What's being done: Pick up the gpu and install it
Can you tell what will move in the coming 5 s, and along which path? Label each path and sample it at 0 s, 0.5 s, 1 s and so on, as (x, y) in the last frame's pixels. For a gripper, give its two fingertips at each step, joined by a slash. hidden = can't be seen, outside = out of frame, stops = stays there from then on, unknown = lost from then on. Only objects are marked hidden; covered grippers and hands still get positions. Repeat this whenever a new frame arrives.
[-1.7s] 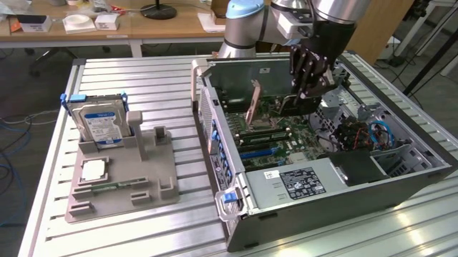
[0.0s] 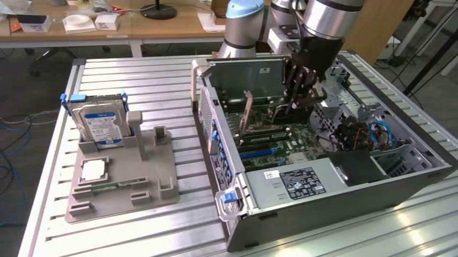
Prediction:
graphics card with metal bracket: (277, 116) (276, 117) (275, 119) (274, 121) (273, 123) (272, 124) (269, 126) (267, 128) (266, 131) (264, 133) (263, 135)
gripper: (286, 108)/(289, 113) (285, 110)/(288, 116) (284, 113)/(287, 118) (283, 115)/(286, 121) (282, 116)/(285, 121) (282, 117)/(285, 122) (278, 118)/(281, 123) (276, 120)/(279, 125) (275, 122)/(278, 128) (273, 125)/(276, 131) (271, 128)/(274, 134)

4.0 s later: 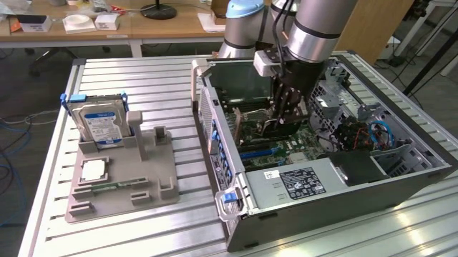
graphics card with metal bracket: (266, 131) (264, 133) (263, 135) (262, 138) (262, 139) (261, 140) (261, 141) (260, 142) stops
gripper: (275, 122)/(278, 128) (273, 125)/(276, 131) (271, 128)/(274, 134) (270, 130)/(273, 136) (269, 132)/(272, 138) (268, 133)/(271, 139) (268, 133)/(271, 139) (267, 135)/(270, 140) (267, 136)/(269, 142) stops

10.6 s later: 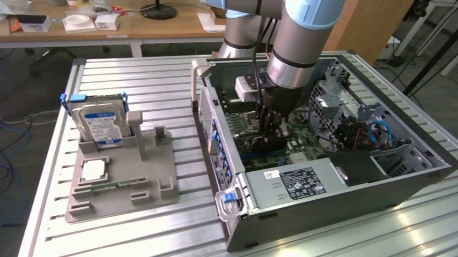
gripper: (260, 139)/(263, 145) (260, 139)/(263, 145) (260, 139)/(263, 145) (260, 139)/(263, 145) (260, 140)/(263, 145) (260, 140)/(263, 146) (260, 141)/(263, 146) (260, 140)/(263, 146) (260, 139)/(263, 147) (261, 134)/(265, 142) (263, 128)/(267, 136)

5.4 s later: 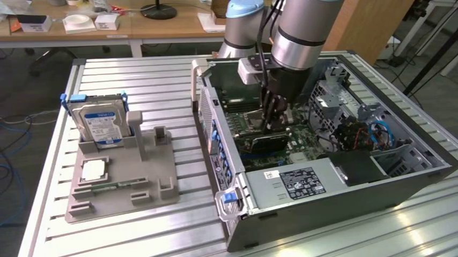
gripper: (264, 129)/(267, 134) (265, 131)/(265, 131) (265, 131)/(265, 131) (265, 131)/(265, 131) (265, 131)/(265, 132) (264, 134)/(264, 134) (262, 137)/(262, 137) stops

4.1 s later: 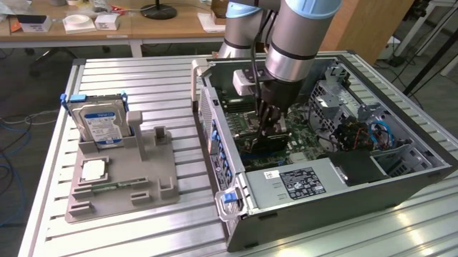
gripper: (261, 138)/(261, 138) (261, 139)/(261, 139) (261, 139)/(261, 139) (261, 139)/(261, 139) (261, 139)/(261, 139) (261, 138)/(261, 138) (261, 138)/(261, 138) (259, 137)/(259, 137) (254, 137)/(254, 137) (250, 137)/(250, 137) (248, 134)/(248, 134)

